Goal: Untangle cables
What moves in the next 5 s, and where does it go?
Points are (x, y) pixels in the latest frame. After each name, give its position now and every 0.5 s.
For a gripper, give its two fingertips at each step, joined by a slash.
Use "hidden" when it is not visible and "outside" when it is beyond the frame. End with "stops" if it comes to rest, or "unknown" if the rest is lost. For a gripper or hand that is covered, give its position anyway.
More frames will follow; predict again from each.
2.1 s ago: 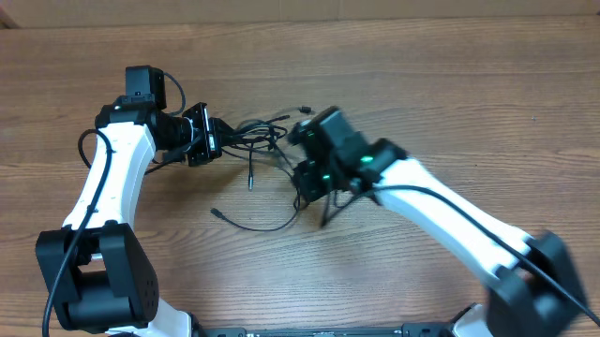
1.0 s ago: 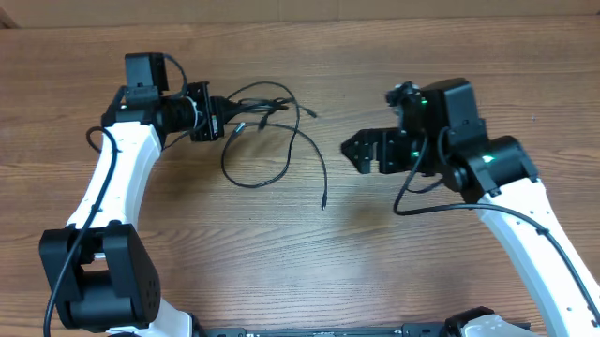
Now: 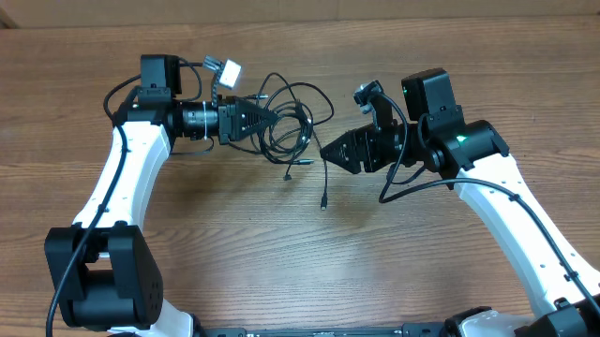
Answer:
black cable with silver plug: (284, 126) (279, 125) (278, 127) (280, 130) (300, 139) (312, 142) (318, 141) (322, 140) (317, 138) (296, 129) (285, 130)
black cable with small black plug: (298, 133) (294, 130) (294, 131) (296, 133) (308, 147) (314, 150) (318, 150) (322, 150) (319, 148) (308, 138) (301, 139)
thin black USB cable: (285, 137) (281, 131) (280, 133) (280, 139) (302, 150) (314, 150) (319, 148) (322, 148) (318, 146) (300, 139) (293, 143)
robot's left gripper: (275, 116)/(276, 116) (264, 108)/(264, 108) (265, 114)/(265, 113) (267, 116)/(267, 115) (299, 125)/(299, 125) (319, 135)/(319, 135) (324, 146)/(324, 146) (325, 146)/(325, 146) (325, 144)/(326, 144) (291, 123)/(292, 123) (278, 133)/(278, 132)
robot's right gripper: (325, 154)/(340, 146) (303, 180)/(324, 166) (293, 166)/(303, 159) (309, 194)/(309, 194) (314, 167)/(314, 167) (318, 148)/(318, 148) (318, 136)/(318, 136) (328, 120)/(329, 120) (320, 124)/(343, 135) (357, 140)/(389, 157) (326, 170)/(355, 172)

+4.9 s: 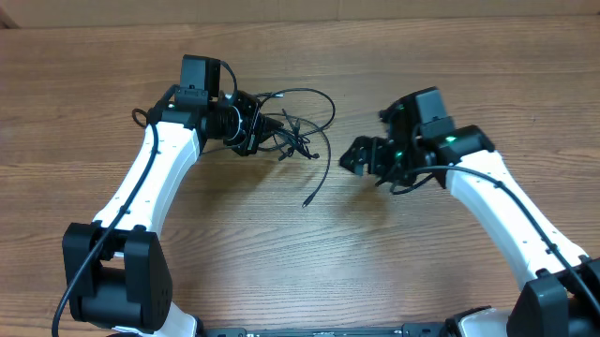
black cable with silver plug: (286, 129) (281, 134) (276, 139) (272, 142) (272, 142) (272, 142) (272, 140) (279, 136) (265, 143) (258, 155) (257, 157)
black cable with small black plug: (303, 137) (296, 146) (289, 156) (284, 164) (285, 164) (286, 163) (291, 159) (298, 152) (288, 161) (277, 172) (276, 174)
thin black USB cable: (293, 140) (289, 153) (284, 165) (281, 175) (284, 174) (283, 172) (285, 161) (288, 153) (269, 169) (258, 188) (257, 191)
robot's left gripper: (280, 126)/(280, 126) (274, 155)/(274, 155) (268, 164)/(268, 164) (271, 168)/(271, 168) (276, 168)/(276, 168) (278, 168)/(278, 168) (284, 177)/(284, 177) (302, 180)/(302, 180) (248, 163)/(268, 140) (232, 167)/(267, 148) (200, 151)/(240, 127)
robot's right gripper: (339, 166)/(370, 172) (297, 172)/(315, 170) (298, 185)/(317, 184) (284, 195)/(303, 193) (286, 202)/(298, 201) (287, 198)/(287, 198) (298, 174)/(298, 174) (302, 146)/(312, 160) (378, 166)/(406, 195) (375, 169)/(406, 190) (328, 144)/(352, 157)

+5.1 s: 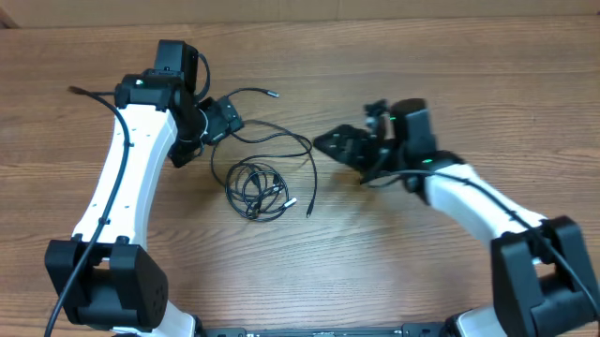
black cable with silver plug: (257, 157) (257, 157) (263, 157) (270, 156) (287, 155) (326, 155) (352, 161) (352, 168) (352, 168) (352, 168) (339, 167)
thin black USB cable: (257, 191) (257, 191) (263, 190) (268, 188) (268, 188) (255, 192) (246, 195) (243, 196) stops
robot's left gripper: (194, 155)/(233, 127) (162, 166)/(195, 131) (179, 172)/(214, 140) (236, 181)/(269, 164) (263, 192)/(285, 179) (248, 216)/(266, 210) (215, 218)/(237, 207) (213, 214)/(248, 198) (206, 167)/(246, 151) (234, 175)/(264, 147) (254, 193)/(265, 181)
robot's right gripper: (310, 143)/(334, 154) (270, 140)/(287, 160) (271, 142)/(271, 142) (291, 127)/(291, 127) (297, 134)/(297, 134) (423, 63)/(423, 63) outside (442, 83)/(479, 103) (330, 154)/(364, 145) (310, 192)/(323, 184) (327, 173)/(327, 173)

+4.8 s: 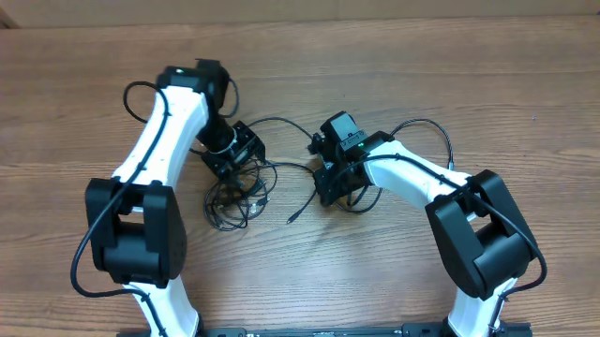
black cable with silver plug: (349, 170) (323, 161) (361, 140) (412, 154) (441, 168) (434, 163) (427, 159) stops
black cable with small black plug: (268, 168) (276, 168) (289, 159) (305, 172) (319, 176) stops
thin black USB cable: (237, 198) (242, 197) (262, 189) (239, 194) (270, 201) (272, 199) stops
robot's left gripper: (247, 184)/(265, 166) (257, 209)/(263, 203) (221, 209)/(221, 209) (169, 216)/(170, 216) (114, 230)/(114, 230) (200, 175)/(218, 148) (256, 168)/(288, 154) (270, 185)/(297, 175) (282, 184)/(282, 184) stops
robot's right gripper: (321, 191)/(321, 191) (329, 150)/(329, 150) (453, 80)/(453, 80) (536, 105)/(536, 105) (596, 131)/(596, 131) (561, 111)/(561, 111) (532, 101)/(534, 103) (528, 106)/(533, 110) (436, 101)/(467, 130) (333, 120)/(353, 141) (323, 137)/(323, 137)

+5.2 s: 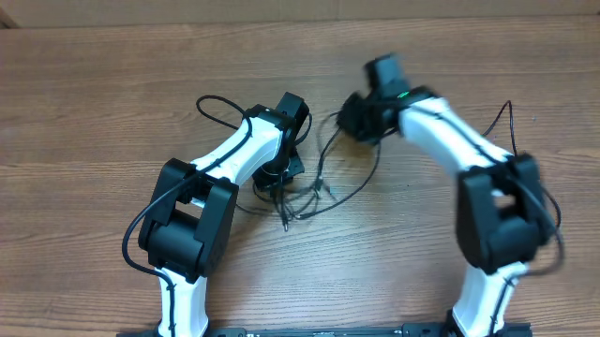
black cable with silver plug: (431, 154) (496, 142) (505, 156) (488, 163) (465, 167) (453, 169) (448, 173) (464, 172) (548, 131) (584, 132) (586, 136)
thin black USB cable: (276, 198) (255, 197) (242, 197) stops
robot's left gripper: (275, 185)/(275, 185) (233, 184)/(234, 184) (236, 184)/(238, 183) (232, 187)/(265, 171) (238, 189)/(274, 170) (244, 182)/(279, 162) stops
robot's right gripper: (347, 116)/(347, 116) (488, 91)/(489, 91) (543, 131)/(562, 146) (488, 129)/(526, 148) (446, 138)/(470, 150) (400, 154)/(432, 154) (391, 188)/(428, 182) (429, 164)/(430, 164) (581, 97)/(582, 98) outside outside

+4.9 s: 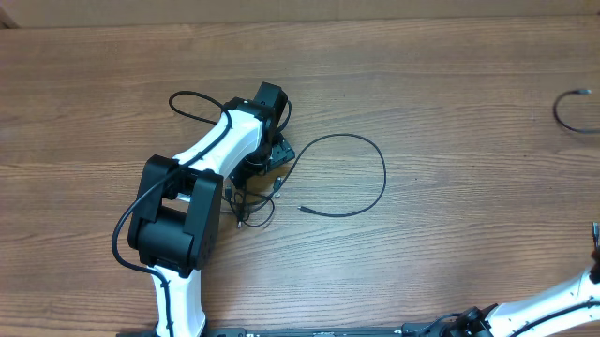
thin black USB cable: (237, 196) (237, 196) (237, 196) (237, 196) (237, 196) (237, 196) (237, 196) (237, 196) (237, 196) (240, 193) (255, 183)
robot's left gripper: (244, 182)/(279, 162) (244, 182)/(279, 162) (244, 182)/(279, 162) (244, 182)/(279, 162) (244, 182)/(279, 162) (244, 182)/(279, 162) (246, 180)/(283, 162) (202, 123)/(244, 100) (91, 156)/(134, 112) (100, 161)/(142, 119) (123, 170)/(165, 131)
robot's right gripper: outside outside outside outside outside outside (427, 104)/(458, 129) (364, 127)/(398, 144) (267, 186)/(302, 180) (237, 218)/(257, 206) (281, 148)/(281, 148)

